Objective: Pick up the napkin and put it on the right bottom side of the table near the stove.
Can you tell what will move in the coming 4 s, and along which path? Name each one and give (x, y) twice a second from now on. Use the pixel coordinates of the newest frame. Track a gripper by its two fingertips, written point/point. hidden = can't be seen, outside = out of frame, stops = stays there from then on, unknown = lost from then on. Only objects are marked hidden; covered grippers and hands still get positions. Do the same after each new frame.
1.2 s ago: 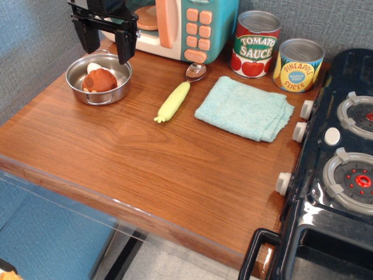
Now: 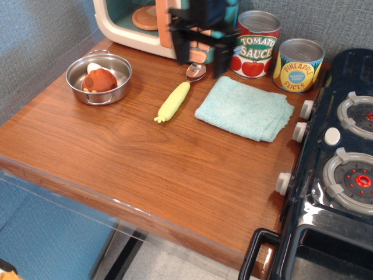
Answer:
light blue folded napkin: (244, 108) (244, 108) (244, 108) (244, 108) (237, 120) (220, 149) (207, 169) (205, 177) (203, 181)
black robot gripper: (182, 64)/(219, 77) (194, 80)/(229, 95) (205, 97)/(239, 113) (209, 107)/(242, 123) (200, 120)/(232, 137) (180, 143)/(211, 165) (168, 156)/(200, 180) (171, 148)/(205, 172) (173, 144)/(208, 167)

